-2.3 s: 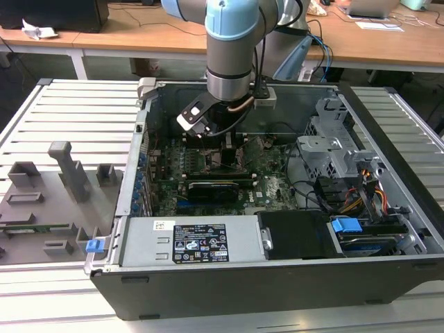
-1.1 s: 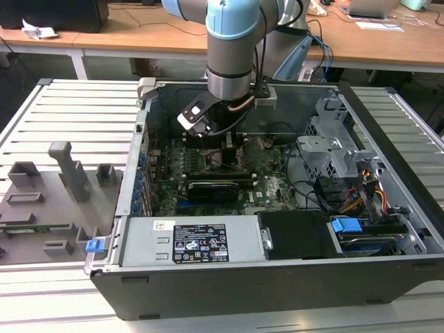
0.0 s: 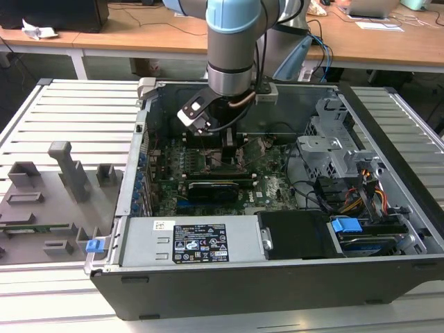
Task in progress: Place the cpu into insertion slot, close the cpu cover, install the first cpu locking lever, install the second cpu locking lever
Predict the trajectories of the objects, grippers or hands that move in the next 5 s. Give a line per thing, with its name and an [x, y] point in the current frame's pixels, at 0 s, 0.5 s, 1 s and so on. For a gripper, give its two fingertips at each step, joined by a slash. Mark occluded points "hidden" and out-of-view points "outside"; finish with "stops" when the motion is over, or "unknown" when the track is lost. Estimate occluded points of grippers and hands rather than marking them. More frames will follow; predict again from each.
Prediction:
gripper: [227, 165]/[226, 151] [226, 158]/[226, 158] [226, 158]/[226, 158] [226, 158]/[226, 157] [226, 157]/[226, 157] [226, 157]/[226, 156] [227, 155]/[227, 155] [227, 154]/[227, 154] stops

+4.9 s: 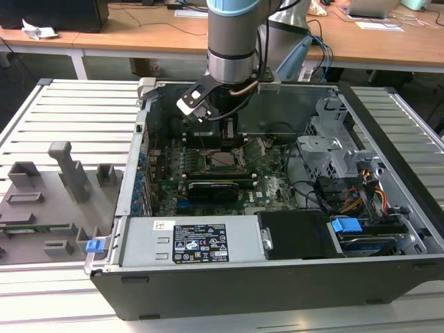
gripper: [227, 151]/[227, 151] [227, 150]/[227, 149] [227, 146]/[227, 146] [228, 144]/[228, 144] [228, 141]/[228, 141] [230, 141]/[230, 141] [232, 141]/[232, 141] [233, 139]/[233, 139] [237, 139]/[237, 139] [242, 139]/[242, 139] [246, 139]/[246, 139]

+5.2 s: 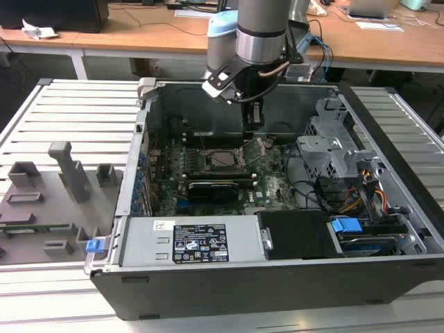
gripper: [248, 139]/[248, 139] [253, 139]/[253, 139] [257, 139]/[257, 139] [261, 139]/[261, 139] [264, 139]/[264, 139] [269, 139]/[269, 139] stops

